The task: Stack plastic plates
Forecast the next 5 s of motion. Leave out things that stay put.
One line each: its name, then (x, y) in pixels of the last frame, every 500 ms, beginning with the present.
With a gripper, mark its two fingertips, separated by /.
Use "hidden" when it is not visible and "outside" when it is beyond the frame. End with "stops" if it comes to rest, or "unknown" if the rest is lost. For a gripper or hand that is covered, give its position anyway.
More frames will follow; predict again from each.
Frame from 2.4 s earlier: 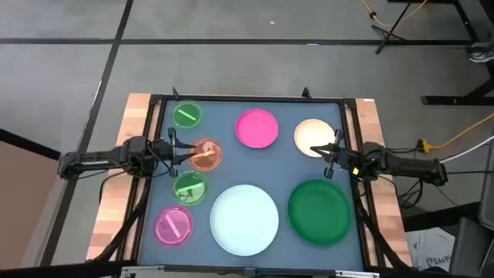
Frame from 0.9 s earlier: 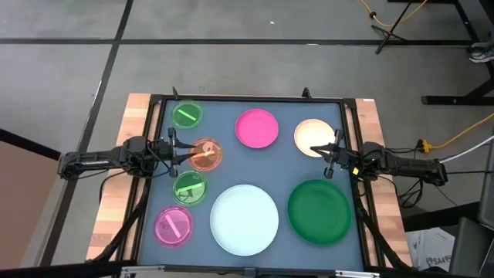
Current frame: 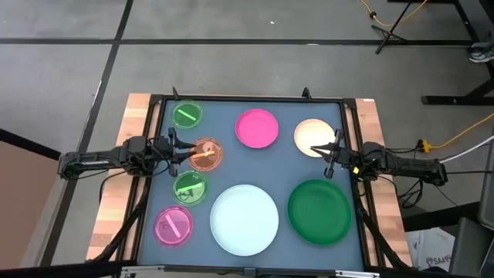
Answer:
robot's right gripper: (311, 147)/(312, 146) (310, 152)/(313, 140) (316, 148)/(320, 135) (316, 144)/(319, 131) (310, 163)/(308, 150) (305, 178)/(299, 167) (306, 185)/(299, 175) (307, 187)/(300, 177) stops

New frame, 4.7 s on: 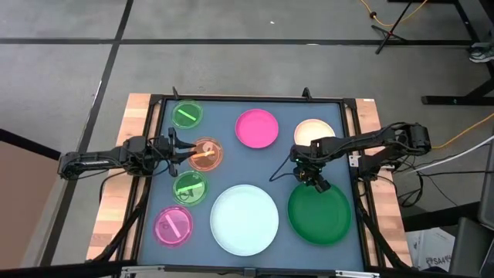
large green plate: (320, 212) (320, 212) (320, 212) (322, 214) (298, 210) (273, 207) (258, 207) (256, 214) (254, 220) stops
robot's right gripper: (306, 185)/(302, 180) (306, 185)/(302, 180) (304, 183)/(304, 183) (303, 186)/(303, 186) (291, 181)/(291, 181) (271, 173)/(271, 173) (252, 172)/(252, 172) (249, 184)/(249, 184) (249, 187)/(249, 187) stops

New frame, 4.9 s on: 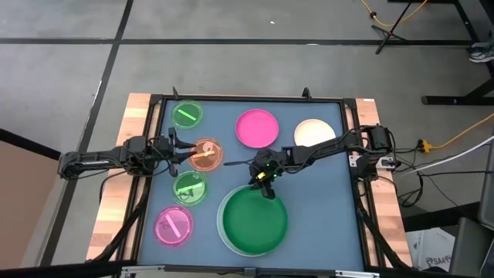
robot's right gripper: (250, 188)/(249, 184) (250, 189)/(249, 183) (250, 186)/(248, 180) (249, 163)/(248, 157) (256, 139)/(255, 133) (262, 138)/(260, 132) (270, 141)/(268, 136) stops

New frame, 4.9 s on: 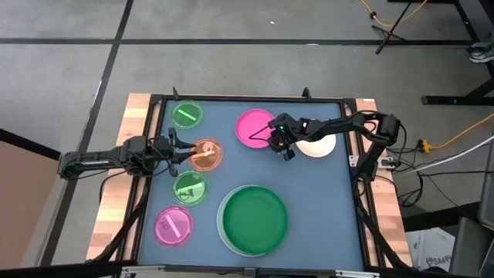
opaque pink plate: (256, 128) (259, 127) (259, 125) (258, 123) (251, 139) (249, 173) (252, 198) (255, 214) (255, 218) stops
robot's right gripper: (271, 144)/(268, 140) (270, 142)/(270, 141) (270, 142)/(270, 141) (269, 139)/(269, 139) (263, 153)/(263, 153) (267, 186)/(267, 186) (277, 210)/(277, 210) (280, 221)/(280, 221) (278, 219)/(278, 219) stops

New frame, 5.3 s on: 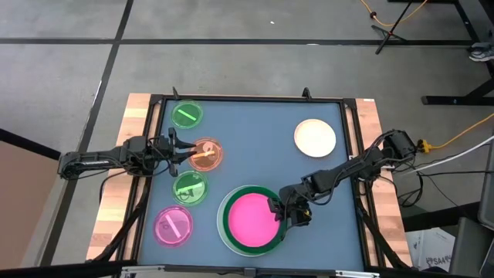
robot's right gripper: (278, 220)/(275, 219) (278, 219)/(275, 219) (279, 202)/(276, 201) (289, 173)/(286, 171) (304, 146)/(303, 143) (311, 144)/(311, 140) (309, 148)/(308, 144) (305, 155)/(305, 152) stops

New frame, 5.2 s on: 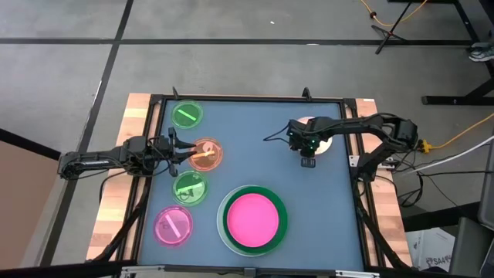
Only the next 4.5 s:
small cream plate: (312, 136) (303, 132) (290, 128) (271, 118) (251, 132) (243, 165) (248, 193) (252, 212) (253, 220) (252, 219)
robot's right gripper: (303, 154)/(303, 152) (303, 151)/(303, 151) (294, 146)/(294, 146) (279, 133)/(279, 133) (264, 144)/(264, 144) (263, 178)/(263, 178) (272, 199)/(272, 199) (280, 216)/(280, 216) (277, 221)/(277, 221) (274, 219)/(274, 219)

